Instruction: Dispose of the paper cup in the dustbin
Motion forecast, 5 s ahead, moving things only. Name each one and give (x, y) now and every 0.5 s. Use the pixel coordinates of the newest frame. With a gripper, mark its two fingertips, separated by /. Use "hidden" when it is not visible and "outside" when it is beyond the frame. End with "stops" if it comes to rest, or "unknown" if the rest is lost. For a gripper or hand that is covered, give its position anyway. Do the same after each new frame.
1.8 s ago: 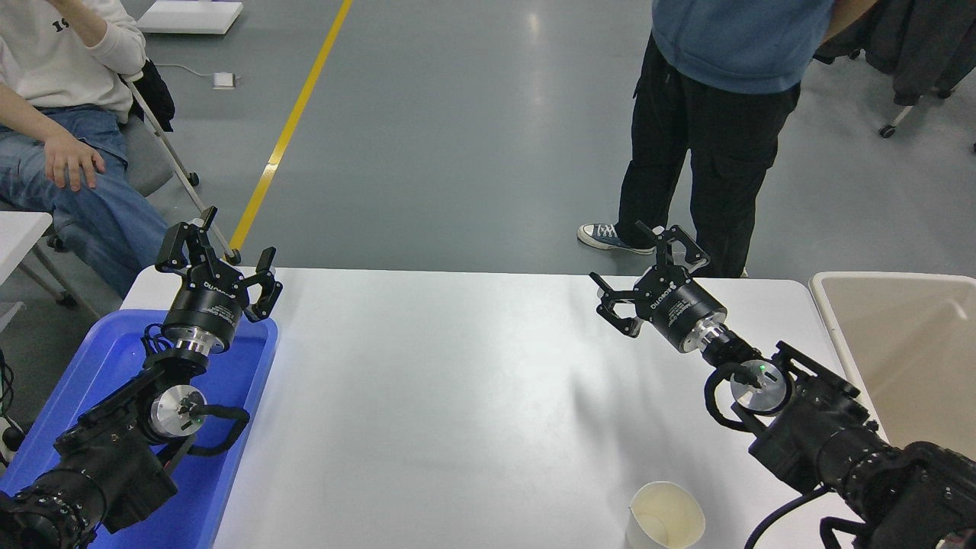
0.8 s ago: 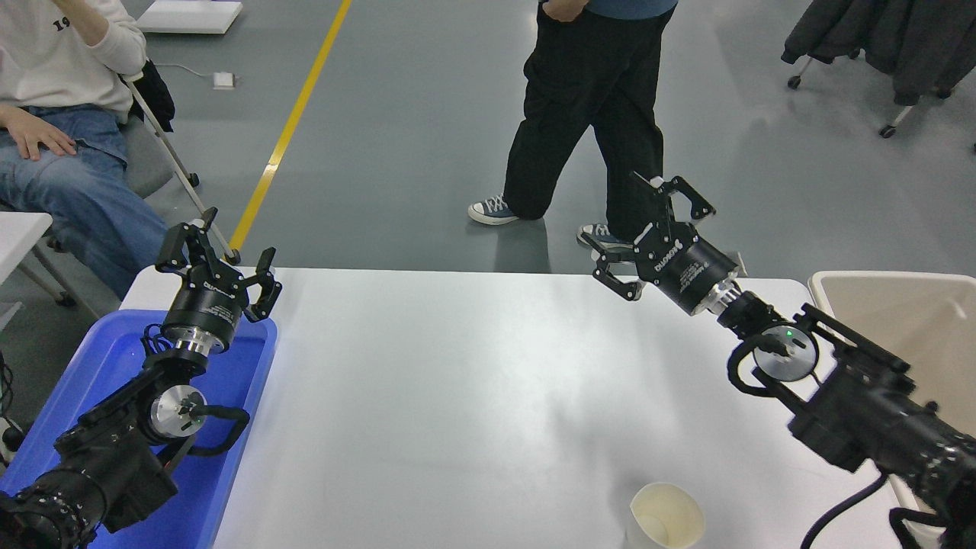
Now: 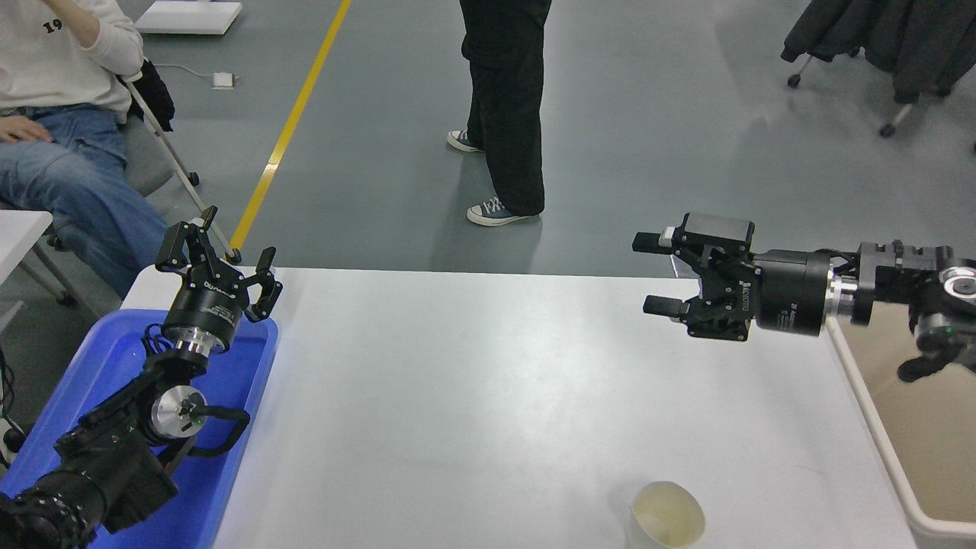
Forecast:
white paper cup: (663, 520) (663, 520) (663, 520) (663, 520) (663, 520) (662, 520) (661, 520) (660, 521) (661, 519) (677, 507) (726, 463)
robot's right gripper: (631, 246)/(642, 301) (666, 381)/(704, 404) (690, 480)/(733, 483) (672, 512)/(710, 513) (654, 512)/(690, 514) (646, 512)/(675, 514) (652, 512)/(679, 512) (660, 512)/(672, 512) (668, 520)/(668, 520) (682, 510)/(682, 510) (737, 461)/(737, 461)

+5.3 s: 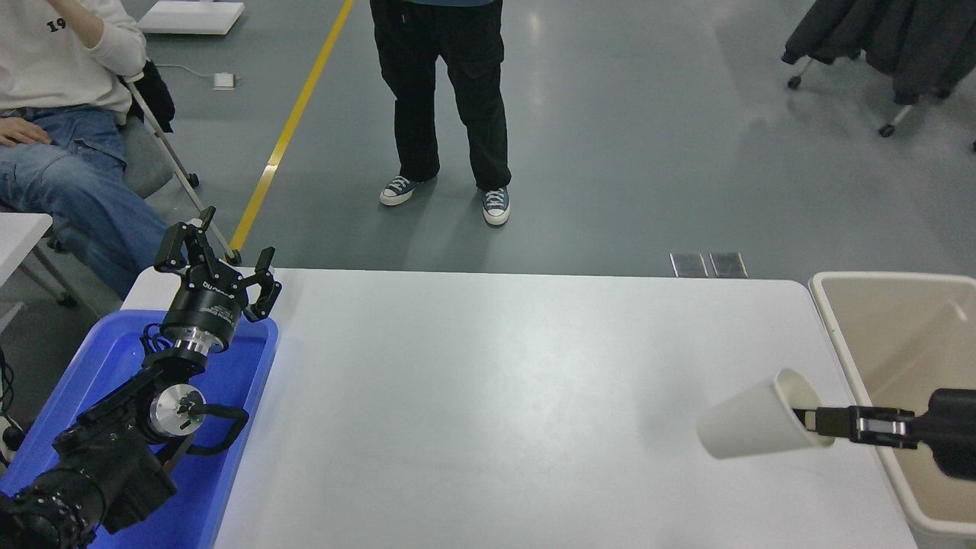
white paper cup: (764, 416) (819, 334) (917, 252) hidden hidden (974, 403) (951, 418) (933, 429) hidden hidden hidden
robot's right gripper: (779, 410)/(779, 410) (825, 340)/(825, 340) (945, 247)/(945, 247) outside outside outside (962, 435)/(958, 440) (972, 419)/(942, 456) (970, 379)/(929, 428) (893, 243)/(850, 294) (762, 160)/(719, 217)

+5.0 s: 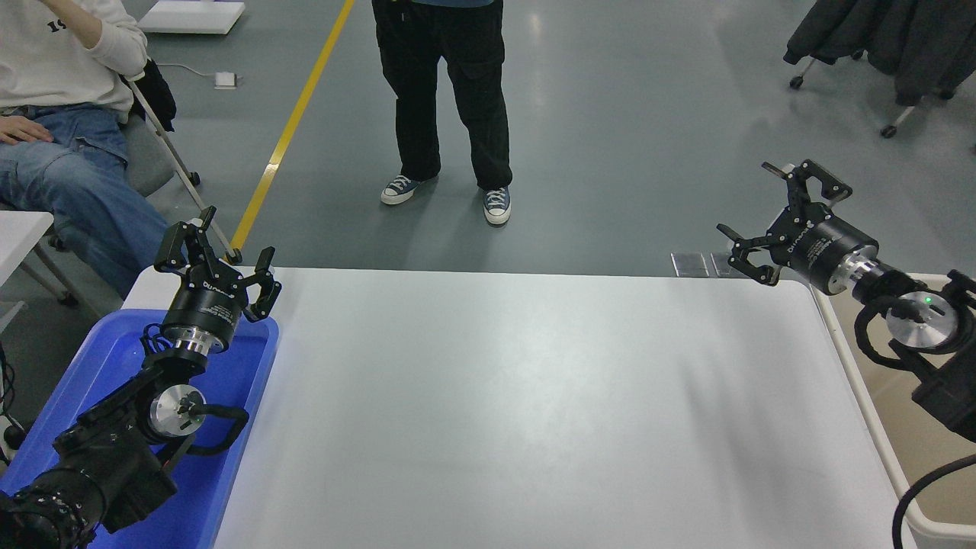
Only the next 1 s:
robot's right gripper: (767, 162)/(724, 218) (693, 167)/(651, 221) (624, 191)/(579, 240)

